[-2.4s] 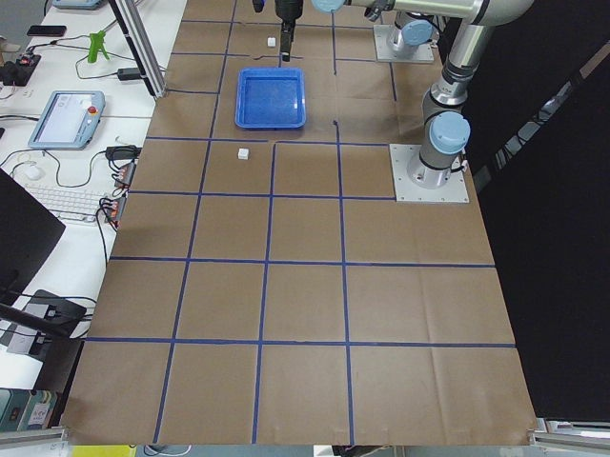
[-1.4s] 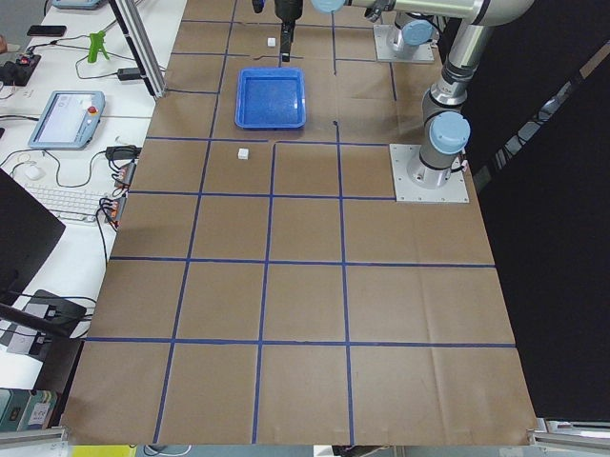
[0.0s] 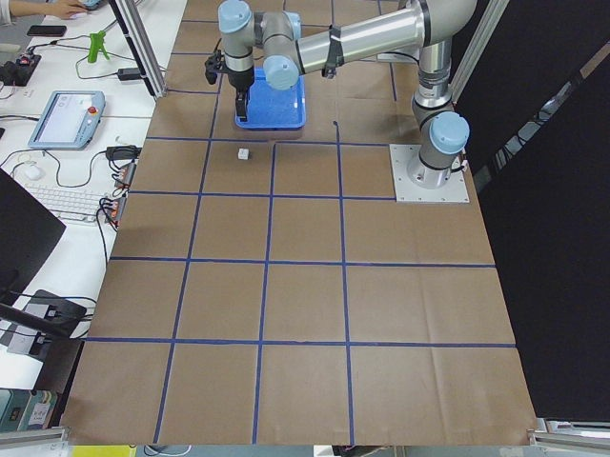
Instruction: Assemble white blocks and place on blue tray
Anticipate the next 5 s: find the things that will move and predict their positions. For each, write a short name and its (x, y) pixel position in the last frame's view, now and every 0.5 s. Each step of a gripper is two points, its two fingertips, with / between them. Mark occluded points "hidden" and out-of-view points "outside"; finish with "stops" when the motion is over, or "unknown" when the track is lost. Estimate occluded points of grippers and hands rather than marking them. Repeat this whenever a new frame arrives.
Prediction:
white block: (243, 153) (243, 153) (243, 153) (249, 134) (255, 114) (262, 94) (271, 90) (274, 95) (276, 98) stops
robot's left gripper: (245, 119)/(247, 100) (240, 145)/(243, 126) (246, 160)/(249, 142) (244, 157)/(247, 146) (240, 137)/(243, 130) (258, 98)/(265, 95) (268, 93)/(277, 93) (272, 101)/(280, 100) (267, 101)/(285, 101) (262, 87)/(285, 87) (274, 66)/(299, 62)
robot's right gripper: outside outside outside outside outside outside (289, 11)/(269, 10) (281, 32)/(262, 31) (279, 40)/(261, 39) (275, 42)/(264, 42) (272, 41)/(265, 40)

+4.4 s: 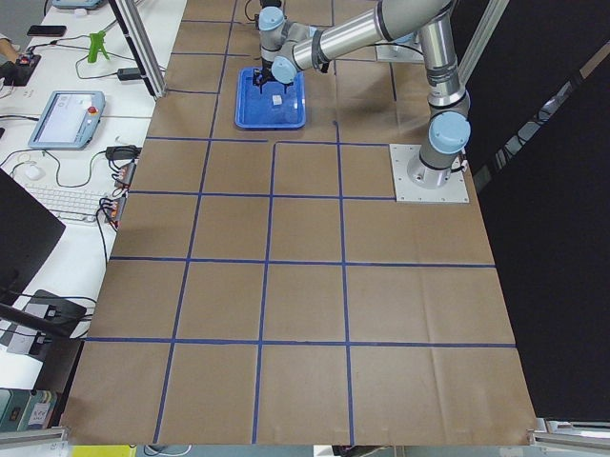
white block: hidden hidden hidden (267, 36) (269, 58) (270, 76) (271, 89) (274, 94) stops
robot's left gripper: (263, 91)/(285, 91) (272, 68)/(296, 65) (277, 65)/(300, 56) (283, 67)/(293, 52) (290, 64)/(293, 47) stops
robot's right gripper: (276, 42)/(263, 41) (273, 42)/(265, 41) (268, 31)/(261, 30) (270, 36)/(263, 35) (274, 57)/(266, 56) (273, 80)/(265, 79) (274, 90)/(266, 89) (278, 94)/(270, 94) (279, 95)/(271, 95) stops

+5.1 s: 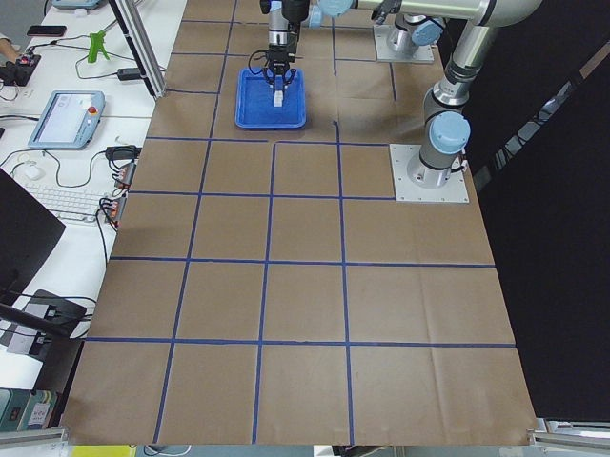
robot's right gripper: (282, 96)/(274, 95) (282, 96)/(274, 95) (282, 96)/(274, 96) (282, 96)/(274, 96) (282, 96)/(274, 96) (282, 96)/(274, 96) (281, 96)/(273, 96) (283, 96)/(271, 95) (284, 95)/(270, 94) (285, 86)/(265, 83) (291, 64)/(274, 58)

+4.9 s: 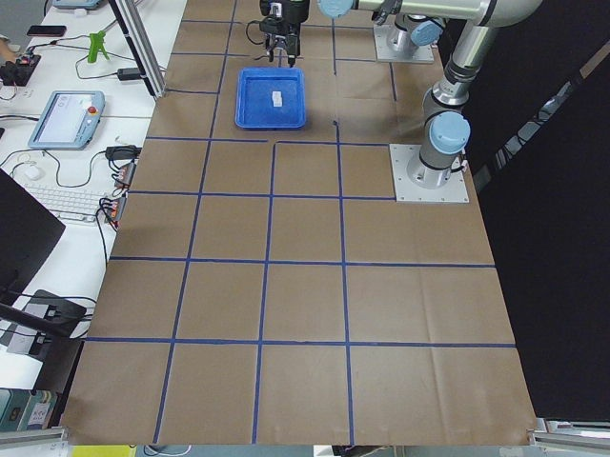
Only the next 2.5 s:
robot's right gripper: (290, 68)/(272, 63) (293, 47)/(281, 38) (292, 20)/(286, 9) outside outside outside

